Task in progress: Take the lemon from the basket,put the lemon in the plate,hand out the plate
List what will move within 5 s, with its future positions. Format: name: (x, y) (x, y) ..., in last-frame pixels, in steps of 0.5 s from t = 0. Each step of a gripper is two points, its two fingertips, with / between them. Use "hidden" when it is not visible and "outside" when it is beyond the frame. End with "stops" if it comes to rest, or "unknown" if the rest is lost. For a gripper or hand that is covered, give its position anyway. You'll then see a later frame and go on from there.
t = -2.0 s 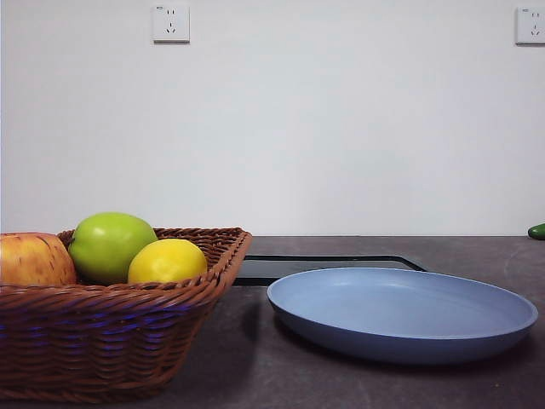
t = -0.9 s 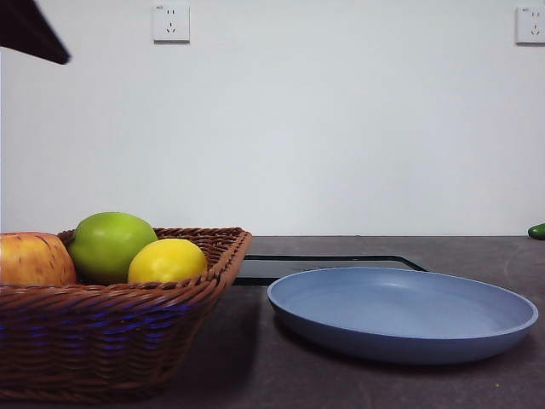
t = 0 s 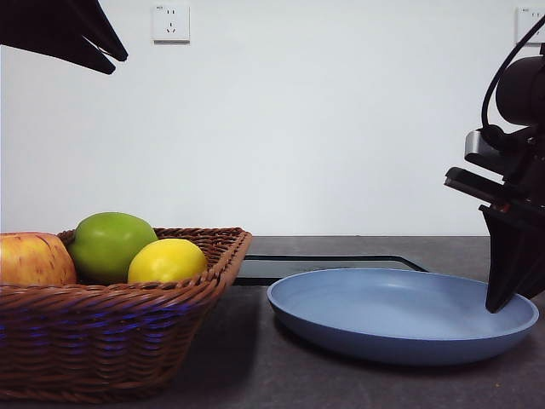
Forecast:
yellow lemon: (168, 269) (168, 269) (167, 269) (155, 268) (173, 229) (337, 87) (370, 146) (366, 189) (337, 200) (325, 243) (330, 247)
blue plate: (403, 315) (440, 250) (470, 198) (470, 199) (469, 196) (423, 199) (403, 192) (378, 215) (347, 214) (334, 252) (341, 258)
left gripper: (112, 72)/(126, 58) (96, 103)/(142, 58) (128, 209)/(186, 186) (129, 267)/(198, 268) (148, 220)/(209, 222) (305, 93)/(375, 74) (333, 154)/(409, 141) (313, 72)/(382, 33) outside outside outside
right gripper: (490, 311)/(502, 316) (531, 236)/(542, 243) outside outside outside (516, 192)/(526, 201) (498, 185)/(508, 193) (470, 211)/(480, 218) (418, 210)/(425, 216) (398, 248)/(404, 254) (396, 245)/(422, 257)

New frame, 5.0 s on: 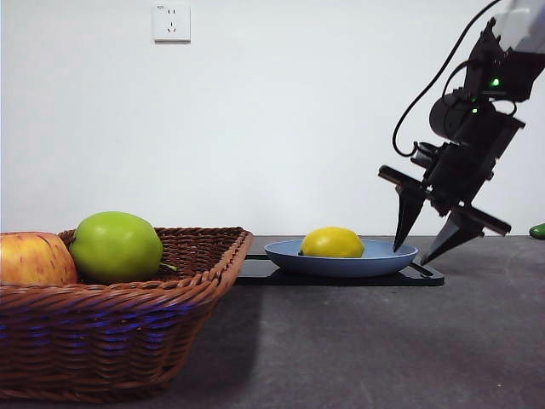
left gripper: outside outside (115, 60)/(121, 55) (75, 128)/(81, 120) (74, 126)/(80, 118) outside outside outside outside outside outside
right gripper: (394, 251)/(422, 263) (432, 105)/(441, 109) (451, 8)/(456, 13) (470, 86)/(474, 93) (472, 84)/(475, 93) (472, 84)/(475, 93) (472, 84)/(475, 93) (472, 84)/(475, 93) (472, 84)/(475, 93) (499, 52)/(503, 61) outside

